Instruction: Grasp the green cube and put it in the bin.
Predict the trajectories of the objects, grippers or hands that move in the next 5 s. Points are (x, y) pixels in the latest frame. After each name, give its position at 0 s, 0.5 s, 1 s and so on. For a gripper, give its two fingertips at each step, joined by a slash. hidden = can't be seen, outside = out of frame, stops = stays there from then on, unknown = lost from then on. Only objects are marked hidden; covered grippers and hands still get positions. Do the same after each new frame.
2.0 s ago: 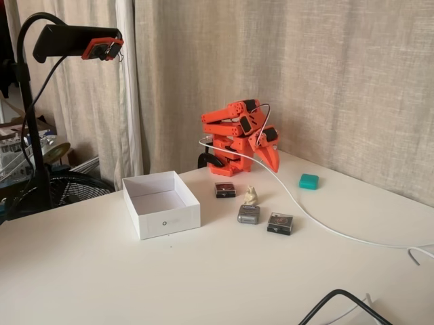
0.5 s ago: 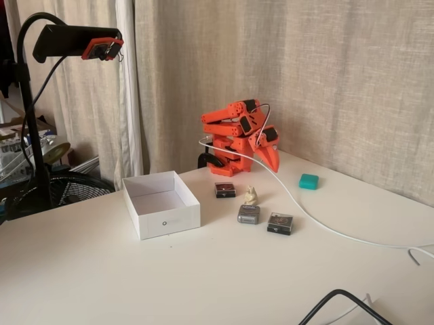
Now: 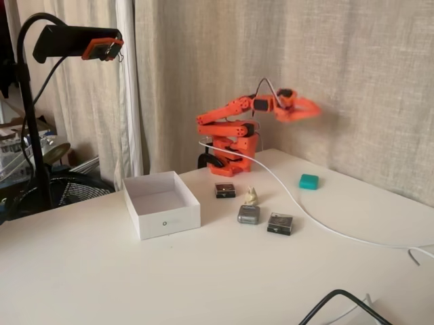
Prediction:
gripper: (322, 110)/(322, 110) (357, 63)/(357, 62) (330, 118)/(359, 107) (294, 148)/(321, 155) (287, 165)/(311, 179) (294, 178)/(310, 186) (304, 178)/(321, 183) (307, 175)/(329, 180) (300, 172)/(325, 181) (297, 173)/(321, 183) (296, 177)/(320, 186)

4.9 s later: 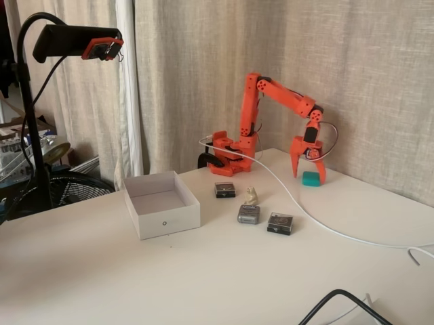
green cube: (311, 179) (311, 179) (311, 179) (308, 178) (304, 177) (309, 178) (314, 179) (330, 168) (288, 149) (207, 140) (165, 152)
gripper: (296, 176)/(320, 185) (296, 178)/(321, 187) (298, 179)/(322, 187) (297, 179)/(313, 185) (295, 178)/(309, 184) (301, 180)/(316, 184) (307, 180)/(322, 184) (323, 171)/(339, 173) (281, 155)/(290, 154) (211, 148)/(205, 144) (168, 160)/(156, 154)

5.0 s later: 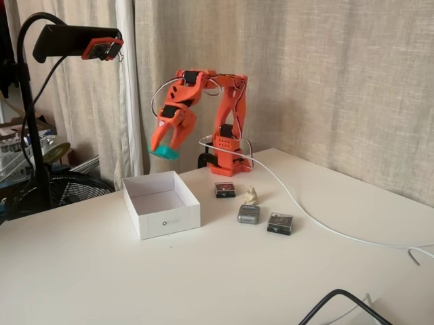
green cube: (165, 152) (152, 193) (146, 209) stops
gripper: (168, 160)/(156, 154) (176, 159)/(145, 148) (301, 127)/(326, 96) (292, 140)/(318, 113) (278, 157)/(308, 138) (280, 170)/(281, 170) stops

